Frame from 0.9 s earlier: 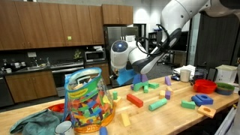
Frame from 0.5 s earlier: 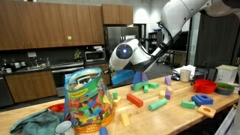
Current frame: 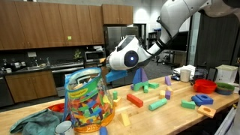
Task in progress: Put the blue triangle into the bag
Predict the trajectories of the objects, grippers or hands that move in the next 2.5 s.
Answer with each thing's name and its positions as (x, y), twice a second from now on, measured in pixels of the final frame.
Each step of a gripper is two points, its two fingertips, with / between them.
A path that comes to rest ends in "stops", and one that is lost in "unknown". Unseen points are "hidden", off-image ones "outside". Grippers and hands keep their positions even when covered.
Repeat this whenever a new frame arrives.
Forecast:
small orange block: (103, 60) (97, 57) (98, 65) (108, 75) (125, 87) (130, 91)
gripper: (103, 64)/(100, 64) (97, 59)/(94, 59) (97, 72)/(93, 74) (101, 72)/(92, 76) (98, 65)/(88, 68) (101, 60)/(90, 60)

